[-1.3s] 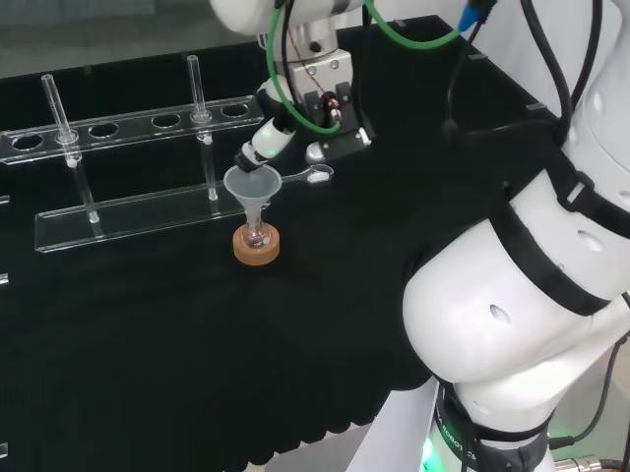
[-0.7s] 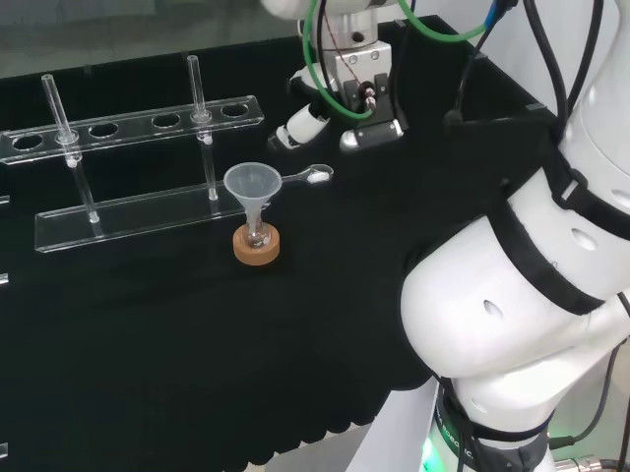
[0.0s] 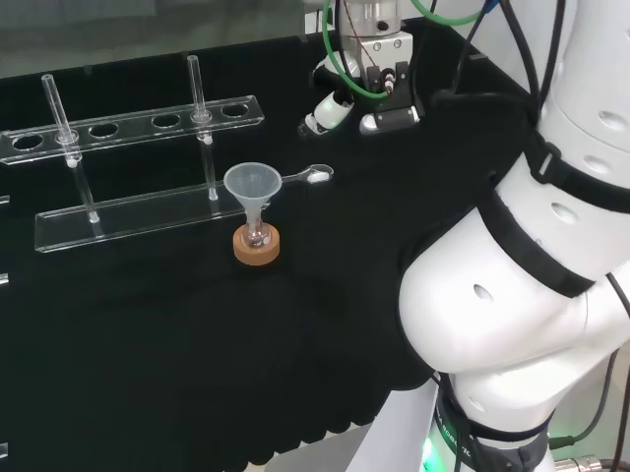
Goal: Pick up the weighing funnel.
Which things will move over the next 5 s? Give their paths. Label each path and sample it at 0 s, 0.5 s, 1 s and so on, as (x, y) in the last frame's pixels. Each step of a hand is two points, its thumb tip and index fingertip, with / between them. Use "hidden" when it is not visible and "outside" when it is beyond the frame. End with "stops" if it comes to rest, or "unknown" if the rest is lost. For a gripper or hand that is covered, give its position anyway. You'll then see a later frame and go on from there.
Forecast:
white and black robot hand: (303, 133)/(367, 129) (307, 133)/(369, 127) (314, 157)/(368, 145) (313, 176)/(366, 159) (312, 181)/(362, 165) (313, 184)/(358, 169) (313, 187)/(355, 172) (311, 187)/(351, 172) (310, 188)/(348, 172) (303, 189)/(338, 174) (316, 186)/(355, 171)

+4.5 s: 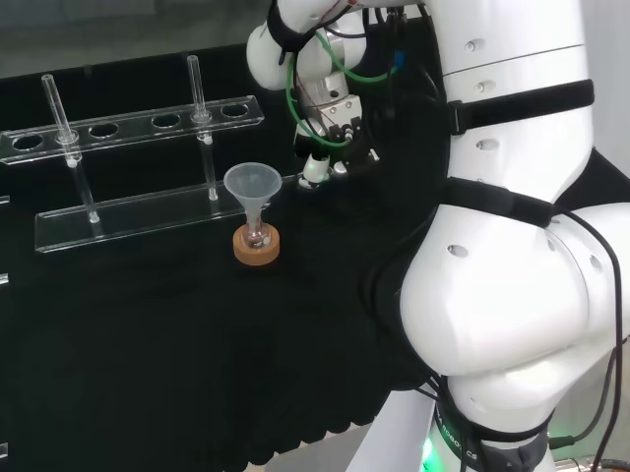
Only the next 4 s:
white and black robot hand: (303, 189)/(338, 174) (316, 186)/(355, 171) (309, 186)/(346, 172) (305, 187)/(341, 173) (305, 188)/(341, 173) (311, 188)/(348, 173) (310, 189)/(345, 174) (320, 189)/(354, 174) (325, 188)/(357, 173)

